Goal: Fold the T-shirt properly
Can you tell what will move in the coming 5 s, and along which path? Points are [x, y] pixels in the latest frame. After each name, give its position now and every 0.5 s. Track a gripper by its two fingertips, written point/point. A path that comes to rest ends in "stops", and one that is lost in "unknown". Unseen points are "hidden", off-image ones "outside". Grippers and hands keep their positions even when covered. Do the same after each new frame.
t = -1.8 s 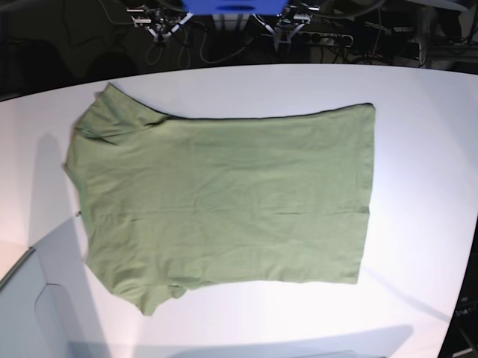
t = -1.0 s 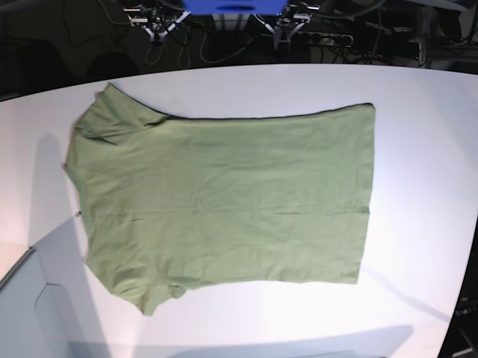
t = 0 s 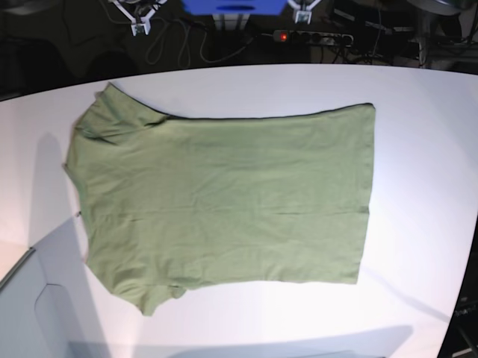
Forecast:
robot's left gripper: outside [323, 16]/[323, 16] [379, 65]/[358, 64] [396, 100]/[377, 104] [387, 103]/[370, 108] [377, 105]/[376, 105] [377, 104]/[375, 104] [376, 102]/[375, 102] [376, 96]/[375, 96] [392, 117]/[391, 117] [397, 150]/[396, 150]
robot's right gripper: [147, 11]/[146, 11] [126, 33]/[125, 33] [124, 77]/[99, 84] [127, 80]/[101, 87] [126, 82]/[100, 88] [117, 90]/[91, 96] [111, 99]/[87, 103] [109, 103]/[107, 103] [91, 103]/[90, 104] [87, 131]/[85, 131] [87, 181]/[85, 181]

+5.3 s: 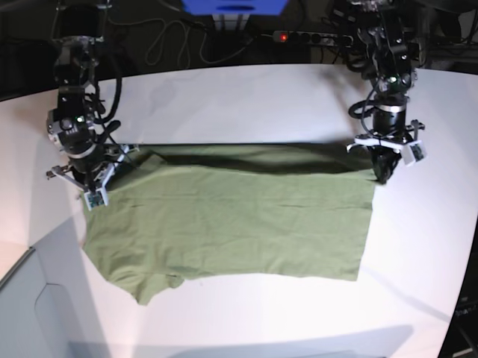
robot's left gripper: [396, 174]/[395, 175] [391, 182]/[390, 182] [392, 191]/[391, 192] [396, 188]/[381, 195] [407, 164]/[389, 175] [388, 167]/[374, 174] [381, 163]/[380, 164] [381, 159]/[380, 160] [382, 155]/[381, 156] [382, 152]/[380, 152] [384, 145]/[383, 145]
robot's right gripper: [98, 192]/[97, 192] [97, 204]/[95, 205] [97, 204]/[95, 205] [115, 199]/[84, 207] [109, 188]/[76, 196] [99, 177]/[66, 184] [99, 163]/[69, 168] [86, 161]/[55, 168] [85, 162]/[56, 169] [87, 158]/[83, 159] [71, 166]/[69, 167]

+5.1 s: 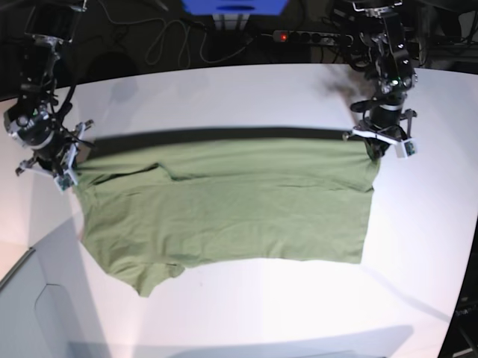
green T-shirt: [220, 202] [220, 194] [220, 186] [220, 178] [218, 166] [215, 154] [212, 147] stops
robot's left gripper: [388, 151]/[387, 152] [397, 176]/[396, 176] [395, 170]/[394, 170] [387, 126]/[386, 127] [380, 101]/[378, 102] [378, 91]/[377, 91] [379, 87]/[377, 87] [392, 77]/[377, 82] [420, 96]/[405, 102] [430, 165]/[416, 174] [394, 214]/[380, 220]
robot's right gripper: [68, 172]/[66, 173] [68, 207]/[66, 208] [74, 186]/[72, 187] [75, 137]/[74, 138] [70, 120]/[69, 121] [76, 104]/[75, 105] [69, 96]/[68, 97] [73, 94]/[63, 100] [61, 123]/[39, 132] [91, 178]/[68, 188] [96, 180]/[73, 190]

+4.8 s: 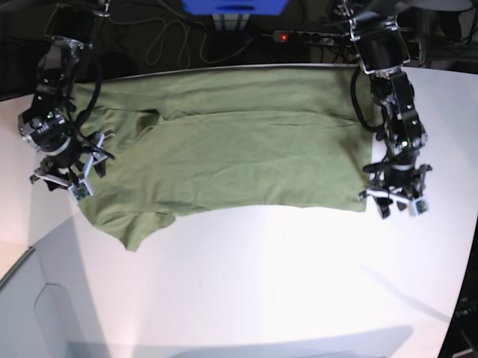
green T-shirt: [211, 144] [211, 144] [211, 144] [211, 144] [211, 144] [211, 144] [211, 144] [211, 143] [211, 142] [212, 139] [214, 131]
robot's left gripper: [411, 207]/[396, 214] [387, 214]/[372, 219] [384, 208]/[371, 212] [378, 211]/[377, 211] [378, 210]/[377, 210] [378, 209]/[377, 209] [378, 209]/[377, 209] [378, 207]/[377, 208] [382, 202]/[381, 202] [385, 195]/[384, 196] [393, 177]/[392, 178]
robot's right gripper: [95, 180]/[73, 190] [95, 180]/[73, 190] [93, 198]/[70, 207] [114, 235]/[93, 244] [139, 250]/[120, 255] [130, 255]/[110, 256] [129, 244]/[115, 245] [120, 244]/[119, 244] [107, 235]/[106, 236] [106, 223]/[104, 224] [102, 191]/[101, 192]

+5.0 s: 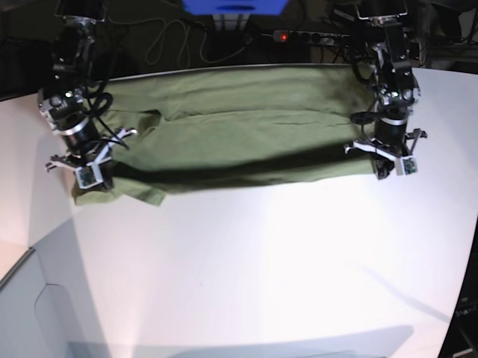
green T-shirt: [214, 131] [215, 127] [215, 124] stops
robot's left gripper: [393, 177]/[392, 178] [393, 177]/[392, 177] [391, 160]/[390, 160] [390, 151]/[389, 152] [388, 137]/[386, 137] [387, 134]/[386, 134] [396, 133]/[376, 135] [413, 135]/[387, 139] [410, 130]/[385, 135] [410, 135]/[385, 140] [407, 128]/[382, 133]
robot's right gripper: [102, 191]/[101, 192] [101, 172]/[100, 172] [100, 156]/[99, 157] [97, 151]/[96, 151] [89, 144]/[88, 144] [88, 140]/[87, 140] [97, 137]/[74, 144] [128, 169]/[104, 179] [132, 144]/[131, 145] [125, 141]/[123, 141] [154, 148]/[153, 149]

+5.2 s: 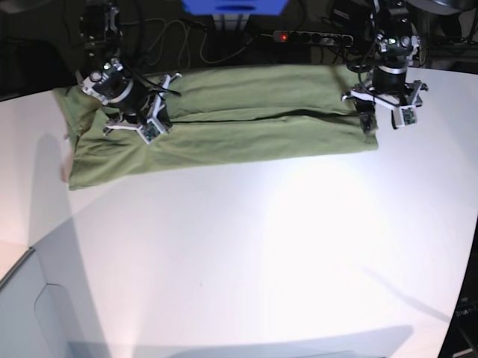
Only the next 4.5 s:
robot's left gripper: [406, 127]/[381, 131] [406, 141]/[381, 147] [376, 148]/[352, 153] [371, 103]/[347, 106] [375, 108]/[349, 111] [390, 129]/[366, 135] [383, 104]/[361, 111] [403, 99]/[381, 107] [396, 95]/[375, 104] [370, 102]/[368, 102]
robot's right gripper: [162, 133]/[161, 134] [133, 144]/[132, 144] [134, 135]/[133, 135] [135, 134]/[134, 135] [134, 137]/[133, 137] [134, 140]/[133, 140] [128, 143]/[127, 144] stops

